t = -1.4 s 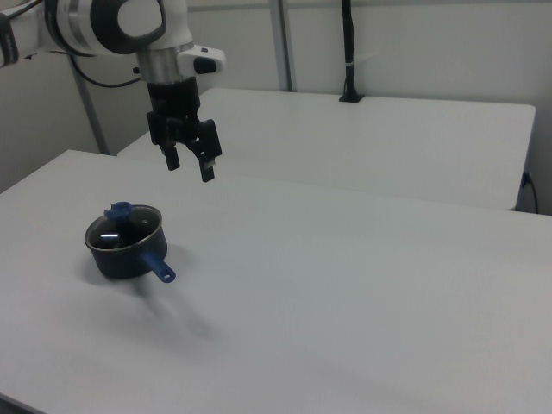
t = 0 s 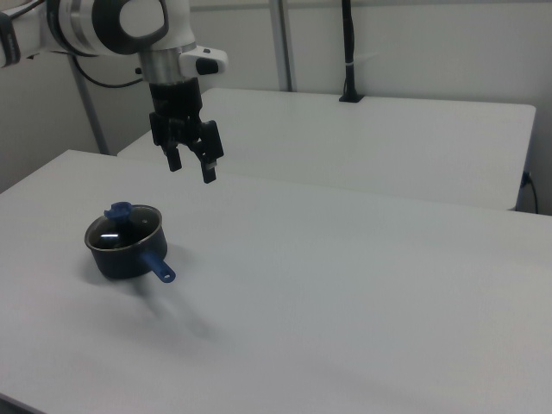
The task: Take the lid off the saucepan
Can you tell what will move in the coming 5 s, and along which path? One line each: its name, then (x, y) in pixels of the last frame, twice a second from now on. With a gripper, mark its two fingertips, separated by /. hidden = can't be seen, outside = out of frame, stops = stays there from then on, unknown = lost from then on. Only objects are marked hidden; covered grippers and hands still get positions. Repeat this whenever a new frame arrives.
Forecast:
gripper: (210, 181)/(179, 171) (213, 181)/(182, 171) (214, 182)/(183, 172) (222, 181)/(191, 170) (193, 175)/(162, 162) (138, 178)/(107, 168) (123, 202)/(93, 194) (136, 202)/(105, 195) (137, 210)/(108, 204) (136, 214)/(110, 210) (132, 214)/(109, 210)

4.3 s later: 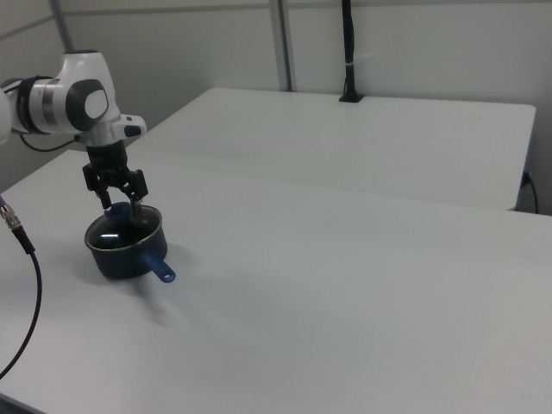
glass lid with blue knob: (123, 226) (123, 226) (122, 226) (125, 223) (137, 213) (154, 209) (217, 240) (261, 264) (260, 271) (259, 278) (259, 280)
gripper: (138, 214)/(110, 208) (133, 215)/(109, 210) (131, 214)/(110, 210) (131, 213)/(111, 210) (130, 202)/(111, 198) (165, 192)/(145, 188) (245, 223)/(223, 217) (272, 254)/(251, 248) (271, 265)/(250, 259) (273, 266)/(248, 259) (276, 251)/(243, 244)

